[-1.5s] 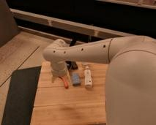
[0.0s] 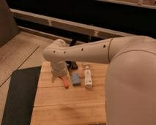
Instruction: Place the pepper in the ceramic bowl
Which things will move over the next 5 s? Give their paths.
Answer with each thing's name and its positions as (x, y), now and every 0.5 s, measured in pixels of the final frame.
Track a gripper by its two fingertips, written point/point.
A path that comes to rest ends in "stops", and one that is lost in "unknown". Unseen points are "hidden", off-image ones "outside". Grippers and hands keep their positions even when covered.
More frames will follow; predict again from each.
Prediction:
robot's right gripper: (54, 83)/(69, 81) (54, 83)/(69, 81) (53, 75)/(68, 72) (48, 70)/(63, 65) (49, 70)/(64, 67) (49, 73)/(63, 70) (49, 74)/(63, 71) (51, 78)/(64, 76) (53, 80)/(66, 77) (55, 82)/(67, 79) (55, 83)/(67, 80)

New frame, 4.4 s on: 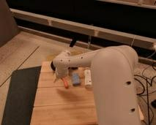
red chili pepper: (64, 81) (64, 81) (64, 81) (64, 81) (63, 81) (62, 80) (54, 76) (56, 71) (60, 69) (63, 67) (64, 65)
robot's right gripper: (55, 82)/(67, 79) (55, 83)/(67, 79) (56, 84)/(68, 81) (57, 85)/(68, 82) (62, 84)/(65, 84) (60, 81)/(61, 81) (52, 77)/(53, 77) (57, 72)/(58, 72) (60, 71)/(60, 70) (62, 69)/(63, 68) (66, 64)/(67, 64)

